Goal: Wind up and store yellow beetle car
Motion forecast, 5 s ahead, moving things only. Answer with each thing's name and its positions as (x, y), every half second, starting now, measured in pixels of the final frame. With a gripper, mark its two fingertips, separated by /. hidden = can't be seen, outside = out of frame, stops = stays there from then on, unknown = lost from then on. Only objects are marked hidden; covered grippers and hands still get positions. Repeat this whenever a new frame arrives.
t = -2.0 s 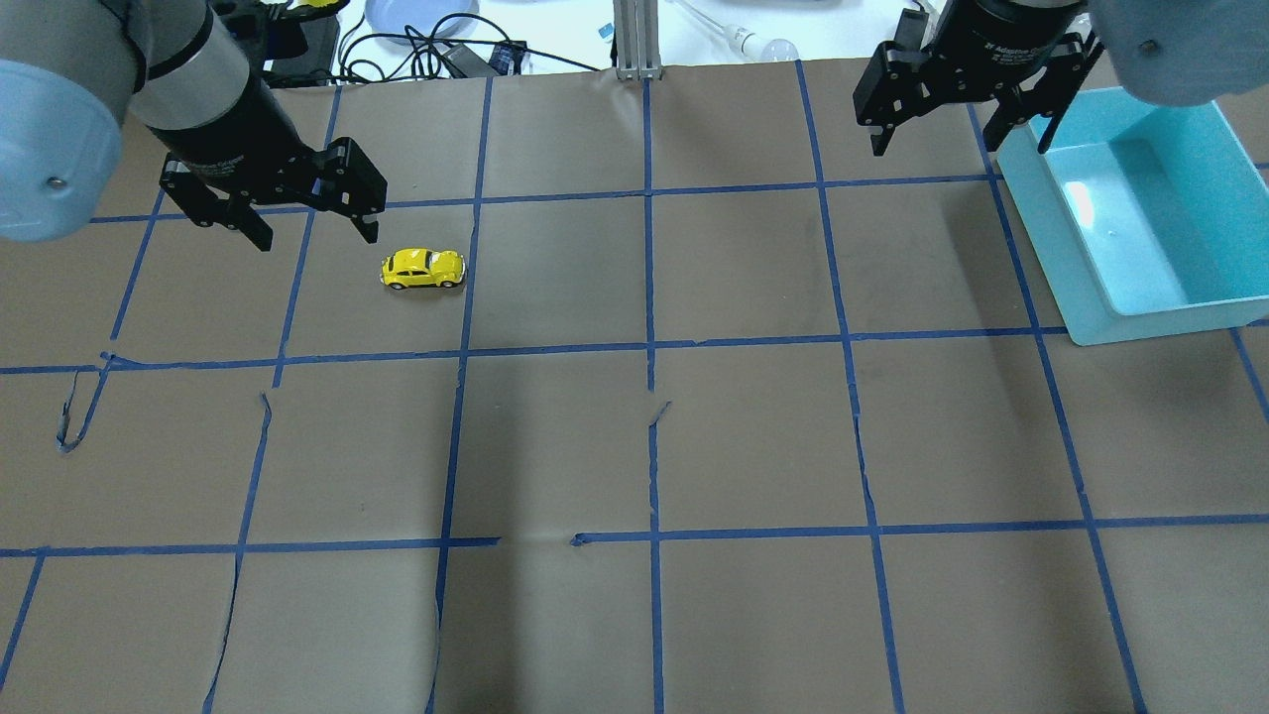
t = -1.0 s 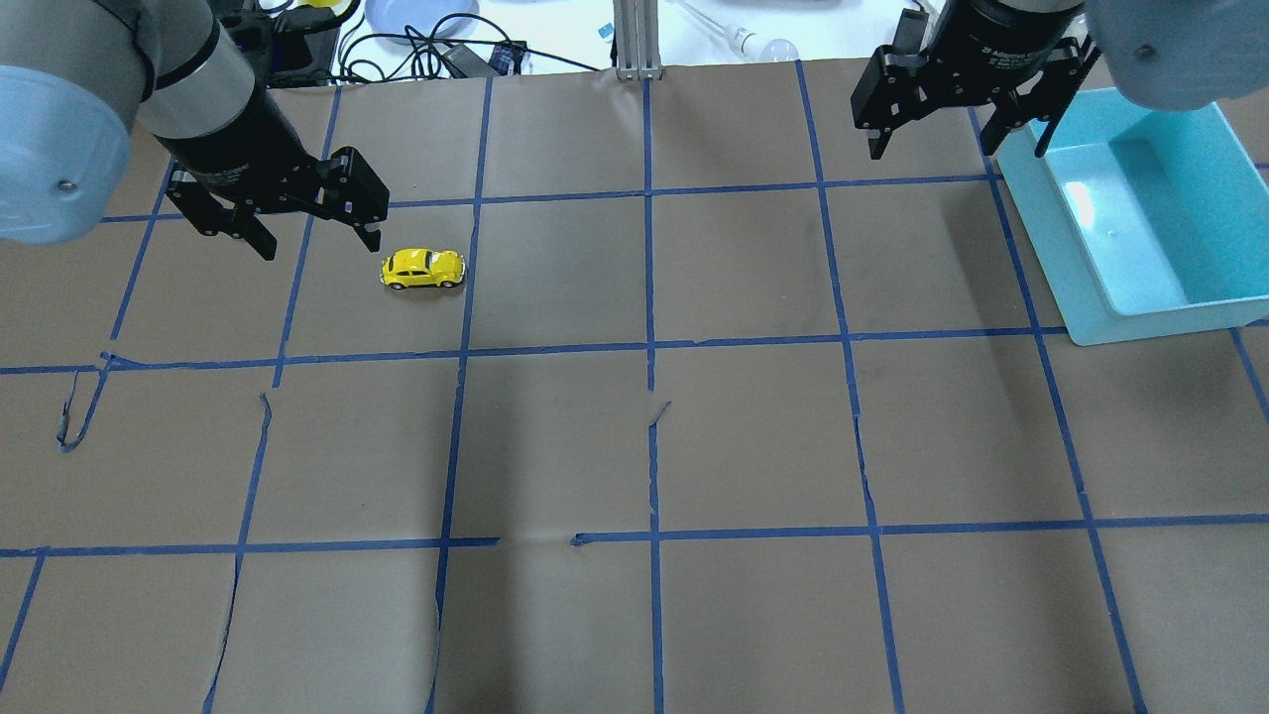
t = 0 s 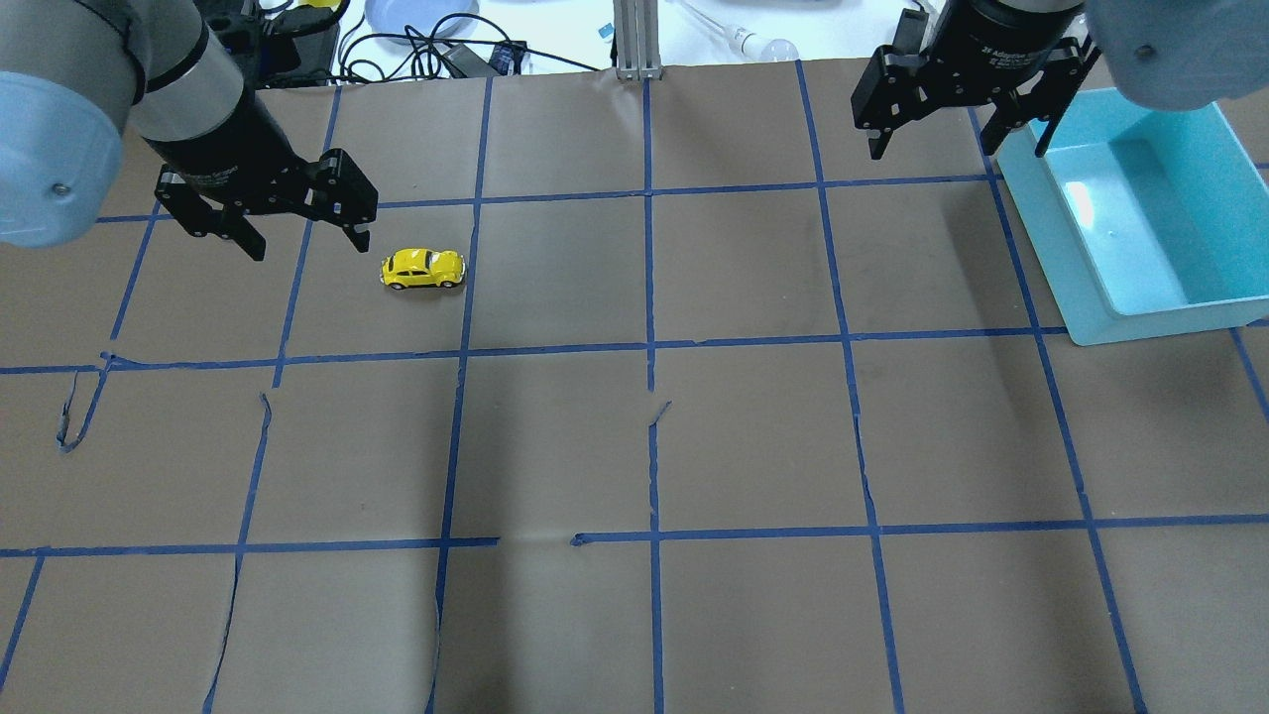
robot's left gripper: (269, 253)/(363, 243) (266, 256)/(361, 246) (261, 252)/(355, 239) (269, 249)/(351, 206) (285, 263)/(342, 206) (327, 274)/(358, 213) (372, 278)/(387, 218) (399, 290)/(409, 233) (406, 293)/(416, 239) (414, 288)/(421, 252) (428, 270)/(433, 242)

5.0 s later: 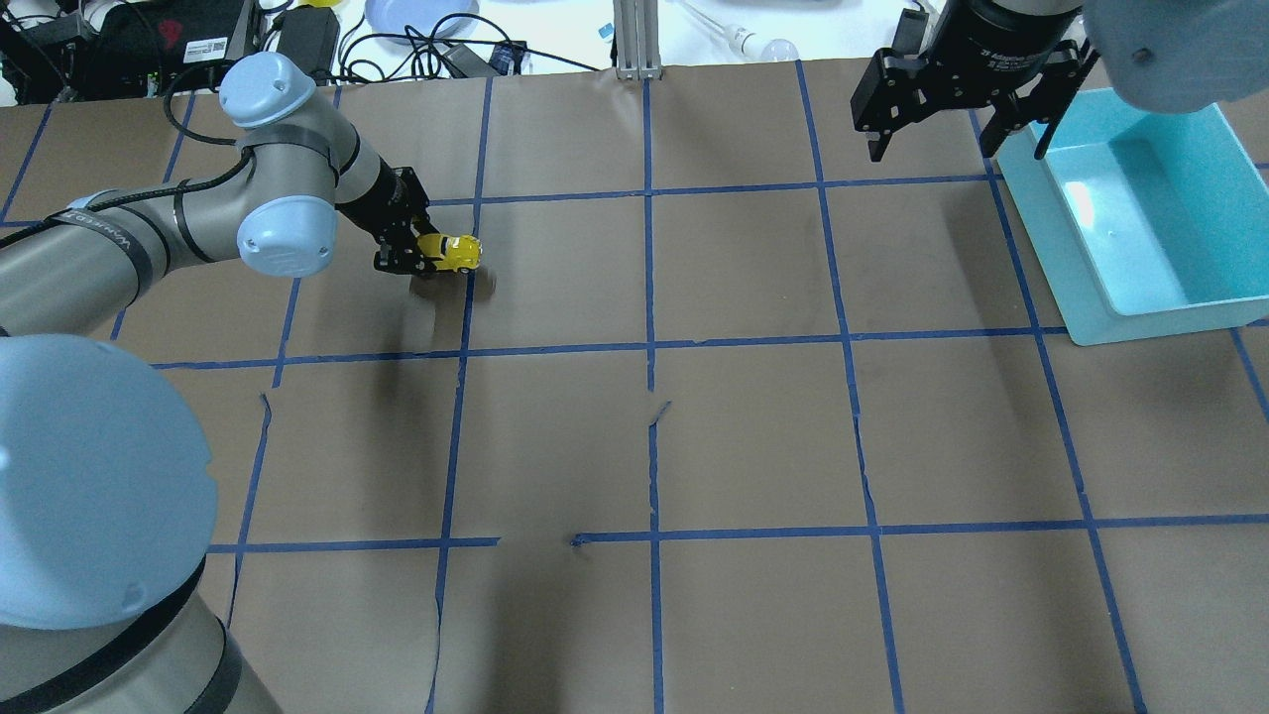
yellow beetle toy car: (440, 252) (495, 241) (508, 246) (509, 253) (484, 257) (459, 262) (432, 266) (396, 269) (360, 272) (378, 275) (434, 278)
robot's left gripper: (433, 269)/(437, 241) (489, 258)/(490, 230) (508, 263)/(509, 235) (502, 271)/(504, 243) (485, 275)/(488, 248) (454, 280)/(458, 253) (424, 281)/(427, 254) (387, 284)/(390, 257) (351, 287)/(354, 260) (326, 293)/(333, 266) (316, 288)/(326, 249)

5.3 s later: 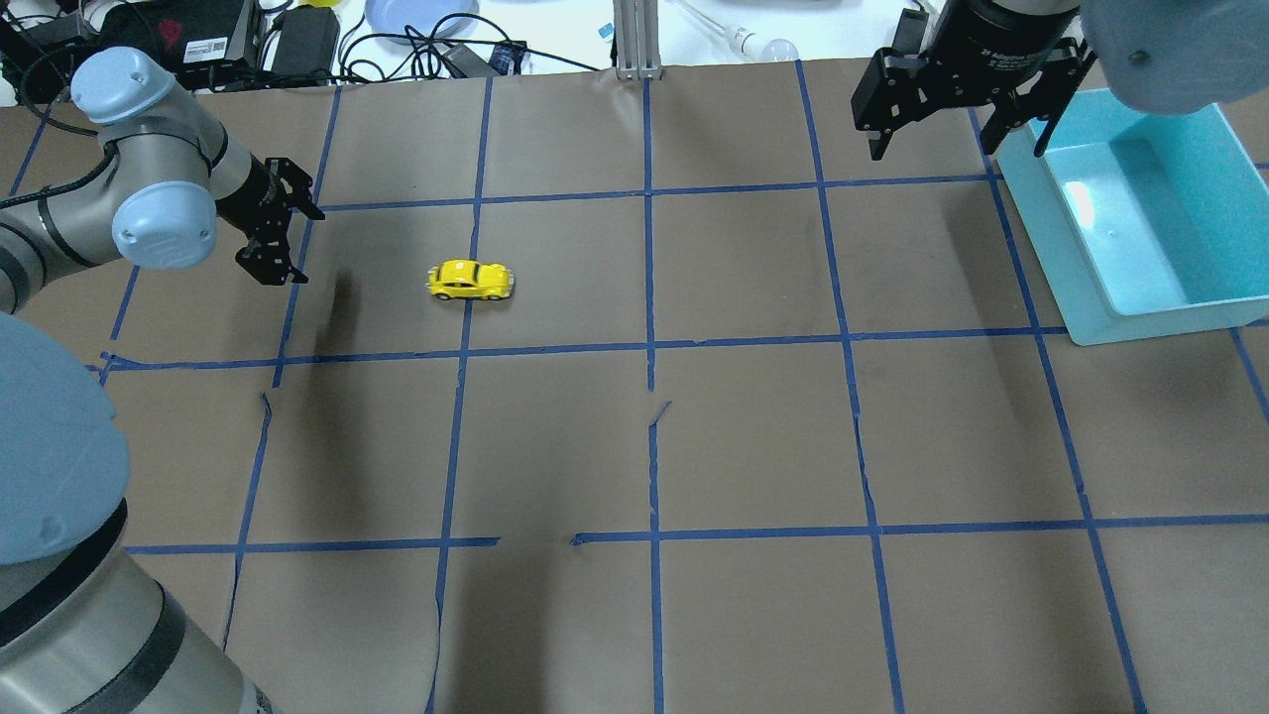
yellow beetle toy car: (470, 280) (849, 295) (994, 310) (991, 313) (991, 313) (991, 313) (991, 313) (991, 313) (991, 313) (991, 311) (991, 241)
robot's left gripper: (306, 281)/(321, 223) (267, 251)/(302, 193) (169, 190)/(242, 148) (135, 168)/(222, 143) (110, 157)/(208, 152) (78, 192)/(183, 202) (163, 209)/(262, 224) (248, 209)/(341, 219) (255, 222)/(349, 230) stops
robot's right gripper: (879, 151)/(980, 146) (879, 152)/(981, 146) (878, 153)/(979, 147) (904, 157)/(998, 136) (957, 186)/(1014, 140) (1017, 227)/(1022, 168) (1030, 302)/(1014, 240) (1017, 323)/(993, 263) (1008, 334)/(985, 278) (993, 326)/(983, 297) (986, 261)/(976, 229)

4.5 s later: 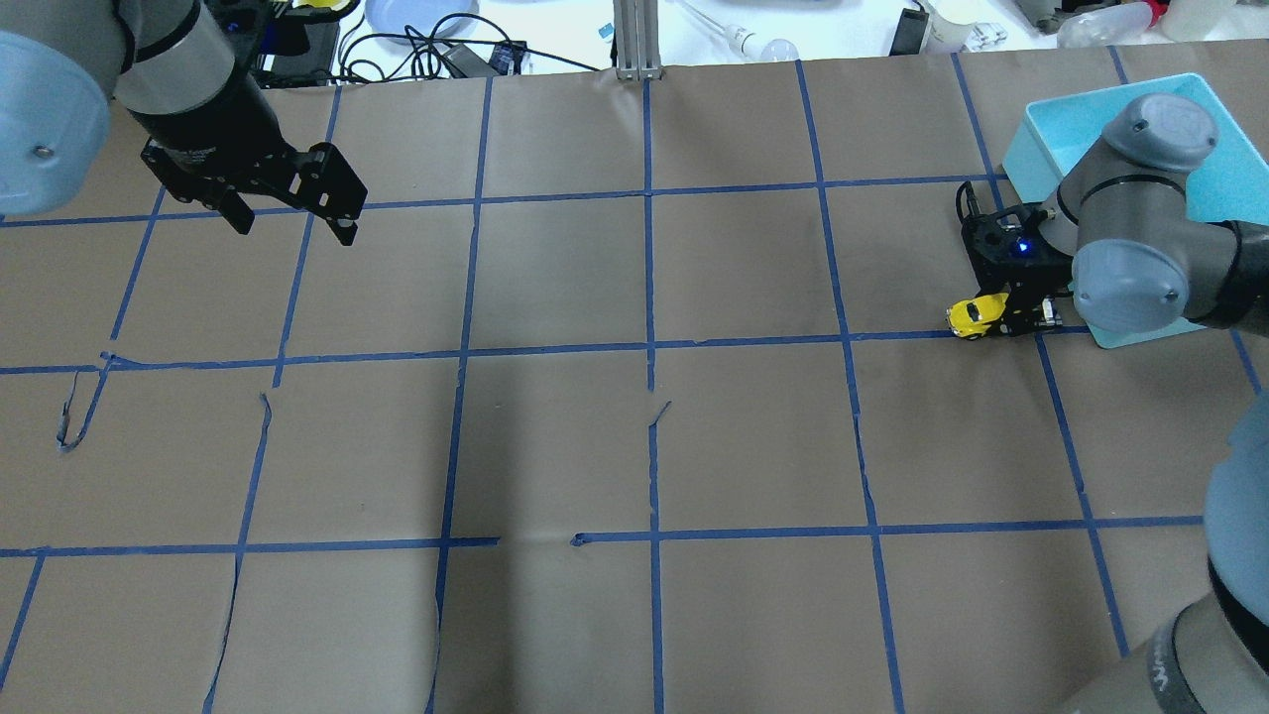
yellow beetle toy car: (991, 313) (989, 244) (1070, 150) (1107, 173) (1138, 197) (1161, 223) (1163, 237) (1163, 251) (1164, 264) stops
robot's right gripper: (994, 327)/(984, 298) (985, 264)/(975, 232) (1091, 163)/(1079, 131) (1150, 179)/(1136, 149) (1142, 207)/(1127, 179) (1167, 234)/(1153, 206) (1169, 259)/(1154, 230) (1174, 268)/(1160, 239) (1180, 274)/(1158, 224) (1182, 243)/(1170, 177) (1073, 203)/(1081, 136)

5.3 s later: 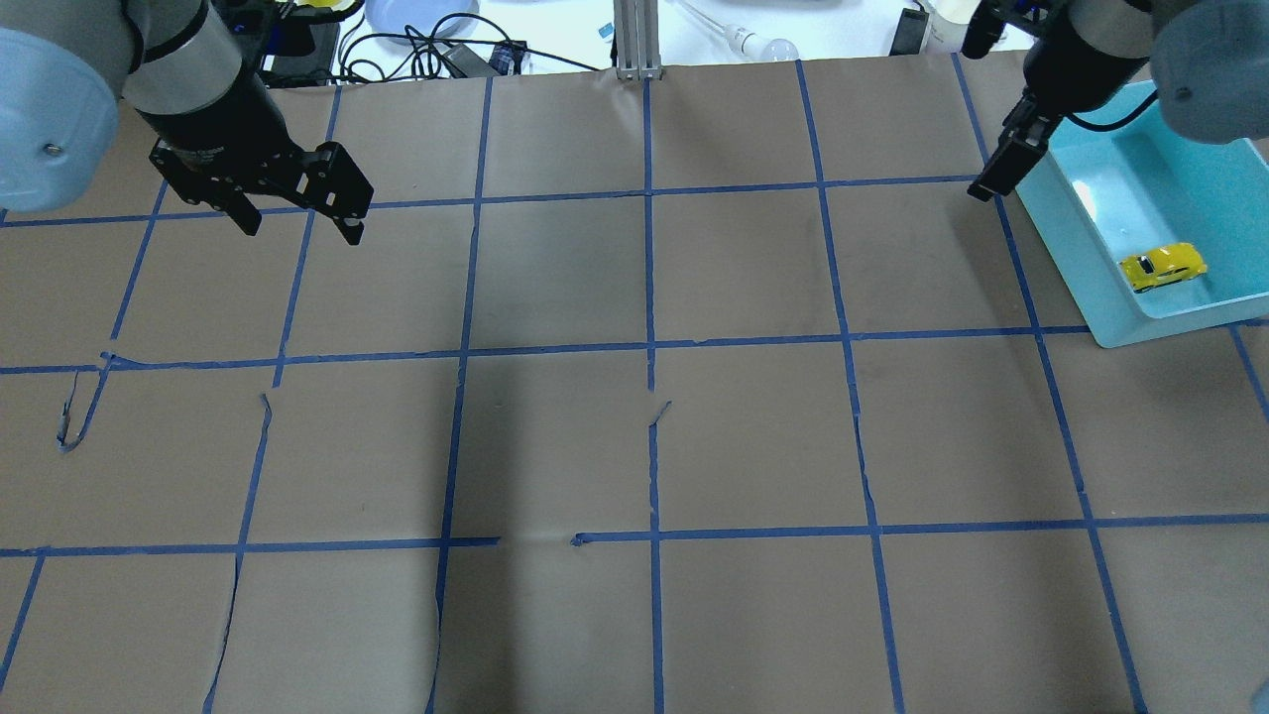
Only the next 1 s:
robot's right gripper: (980, 191)/(1012, 128) (876, 172)/(954, 134) (869, 172)/(971, 155)

